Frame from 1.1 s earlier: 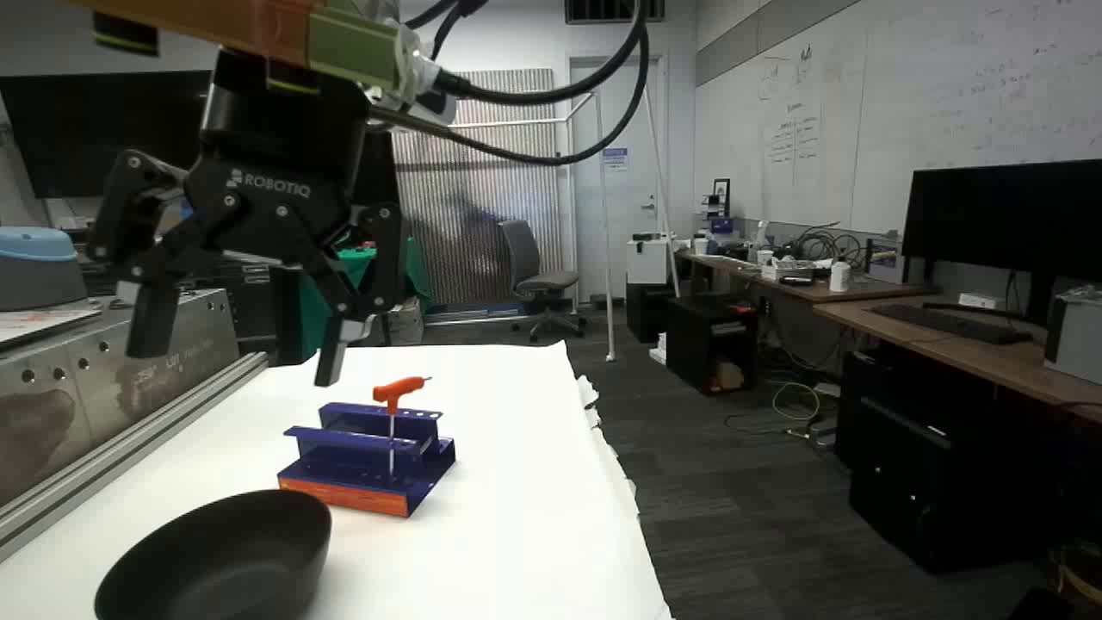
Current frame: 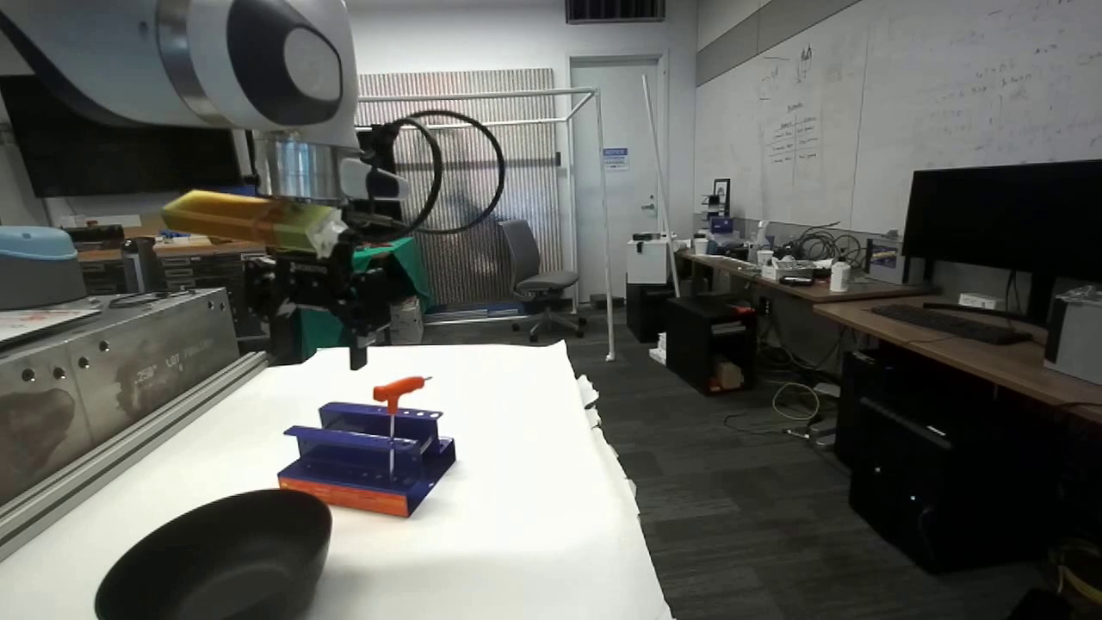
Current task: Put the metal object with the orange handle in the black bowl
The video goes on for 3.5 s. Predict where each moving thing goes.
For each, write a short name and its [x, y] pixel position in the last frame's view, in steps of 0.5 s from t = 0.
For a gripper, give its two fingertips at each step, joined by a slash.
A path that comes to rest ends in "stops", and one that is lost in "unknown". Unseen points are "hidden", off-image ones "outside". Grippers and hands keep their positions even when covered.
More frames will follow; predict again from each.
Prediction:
orange-handled hex key: [396, 415] [396, 415] [396, 415] [392, 406] [348, 357] [290, 353] [270, 432] [251, 491]
gripper: [356, 368]/[284, 357] [405, 394]/[348, 388] [413, 412]/[379, 407] [401, 406]/[389, 405] [349, 340]/[336, 339] [292, 320]/[277, 316] [287, 433]/[271, 425] [268, 488]/[255, 477]

